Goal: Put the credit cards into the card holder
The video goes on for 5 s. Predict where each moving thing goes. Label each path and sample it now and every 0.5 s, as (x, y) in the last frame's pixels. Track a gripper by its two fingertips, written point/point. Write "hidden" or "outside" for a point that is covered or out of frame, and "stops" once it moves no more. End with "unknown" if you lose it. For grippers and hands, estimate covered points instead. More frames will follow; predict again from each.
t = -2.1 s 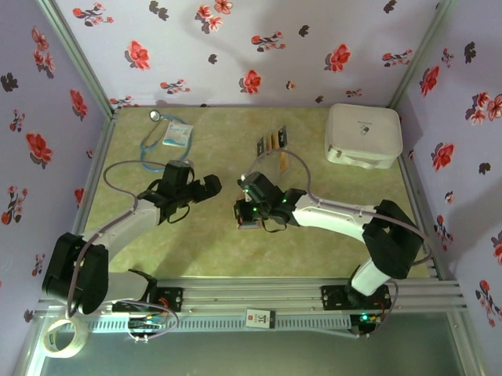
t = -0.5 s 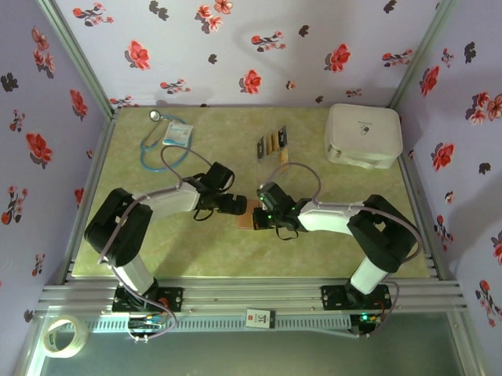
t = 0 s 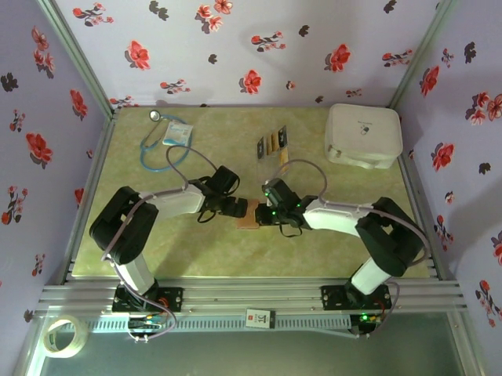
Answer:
robot's right gripper: (259, 216)/(261, 216) (265, 203)/(271, 203) (268, 208)/(271, 208) (267, 208)/(267, 208) (256, 207)/(256, 207) (252, 208)/(252, 208) stops

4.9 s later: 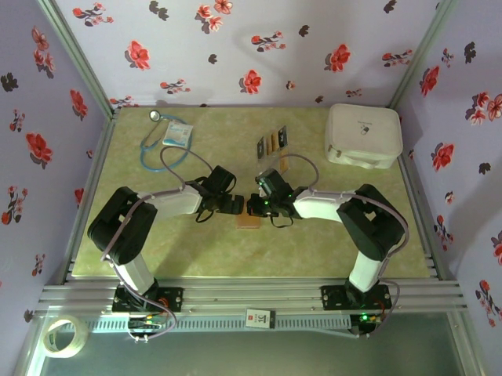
robot's left gripper: (212, 202)/(237, 205) (212, 202)/(237, 205) (212, 202)/(237, 205) (212, 202)/(238, 205) (212, 202)/(238, 205) (212, 202)/(238, 205) (212, 202)/(238, 205) (212, 202)/(238, 205) (187, 168)/(214, 165) (146, 161)/(177, 158) (127, 182)/(156, 177)
robot's right gripper: (249, 209)/(249, 209) (251, 211)/(251, 211) (248, 209)/(248, 209) (249, 207)/(249, 207) (251, 207)/(251, 207) (251, 210)/(251, 210) (250, 211)/(250, 211) (248, 210)/(249, 210) (242, 193)/(265, 194) (301, 164)/(331, 169) (353, 178)/(380, 189)

